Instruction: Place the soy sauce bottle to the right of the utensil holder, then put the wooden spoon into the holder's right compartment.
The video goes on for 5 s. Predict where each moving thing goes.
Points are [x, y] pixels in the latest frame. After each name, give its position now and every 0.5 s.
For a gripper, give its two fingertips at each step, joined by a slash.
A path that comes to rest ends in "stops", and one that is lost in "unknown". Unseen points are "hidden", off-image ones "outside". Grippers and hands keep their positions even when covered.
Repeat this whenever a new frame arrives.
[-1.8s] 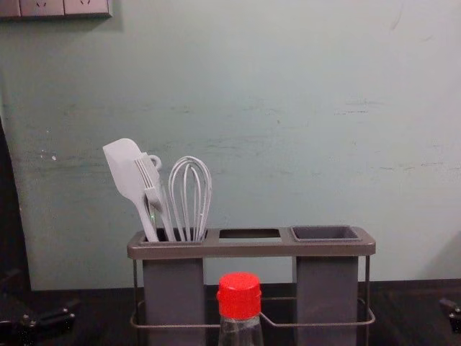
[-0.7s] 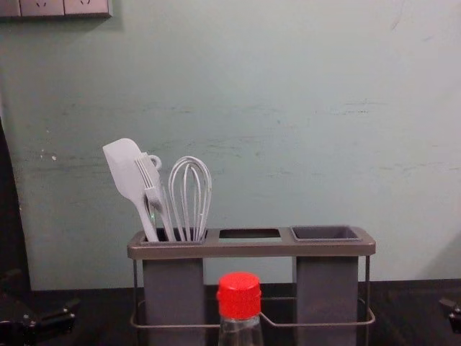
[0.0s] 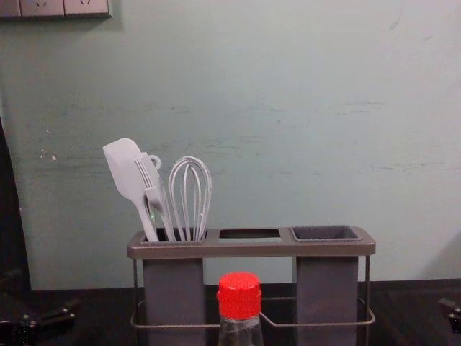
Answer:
robot's right gripper: [447, 308]/outside [447, 308]/outside [447, 308]/outside [447, 308]/outside [447, 308]/outside [441, 319]/outside [409, 345]/outside [290, 328]/[348, 288] [212, 332]/[274, 287] [191, 323]/[253, 281] [203, 311]/[242, 286]

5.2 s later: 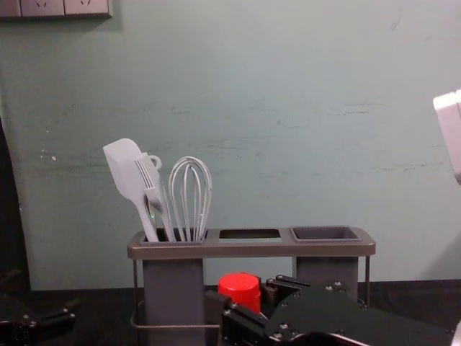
soy sauce bottle with red cap: [240, 311] [249, 297] [372, 290] [390, 288] [408, 285] [417, 285] [412, 287] [407, 289] stops
robot's right gripper: [211, 306]/[237, 288] [221, 266]/[247, 252] [347, 247]/[368, 235] [420, 246]/[440, 236] [417, 233]/[436, 226] [396, 231]/[414, 224] [394, 232]/[411, 226] [392, 236]/[411, 229] [394, 193]/[438, 179] [372, 212]/[430, 188] [286, 311]/[348, 278]

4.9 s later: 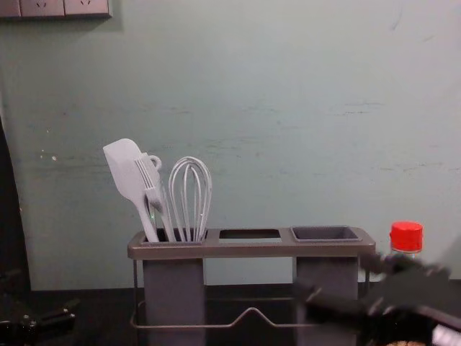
robot's right gripper: [300, 289]/[361, 258] [268, 343]/[332, 308] [269, 343]/[332, 308] outside/[338, 343] outside outside outside outside outside outside outside

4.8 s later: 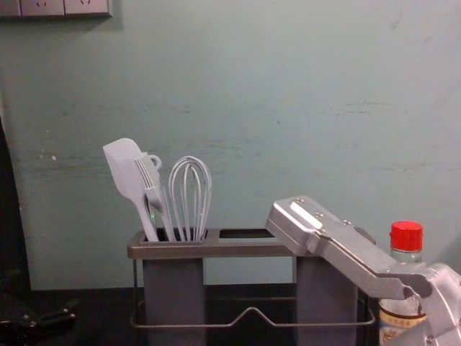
wooden spoon: hidden [301, 343] [355, 258] [421, 152] [449, 111] [450, 113] [412, 103] [373, 92] [336, 88] [309, 108] [304, 146]
robot's right gripper: outside outside [366, 316]/[416, 284] [407, 175]/outside [427, 142]/outside [426, 141]/outside [393, 110]/[452, 92] [324, 38]/[371, 28] [290, 32]/[332, 26] [263, 61]/[306, 53] [261, 111]/[304, 101]

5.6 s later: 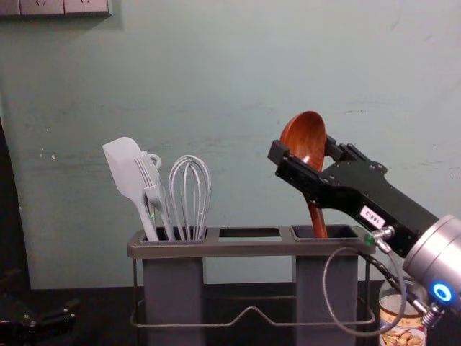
wooden spoon: [313, 195] [310, 199] [309, 229] [308, 236] stops
robot's right gripper: [274, 149]/[317, 141] [272, 154]/[315, 145] [269, 154]/[317, 144] [273, 125]/[325, 117] [311, 31]/[366, 26] outside outside outside outside [447, 257]/outside [449, 255]/outside

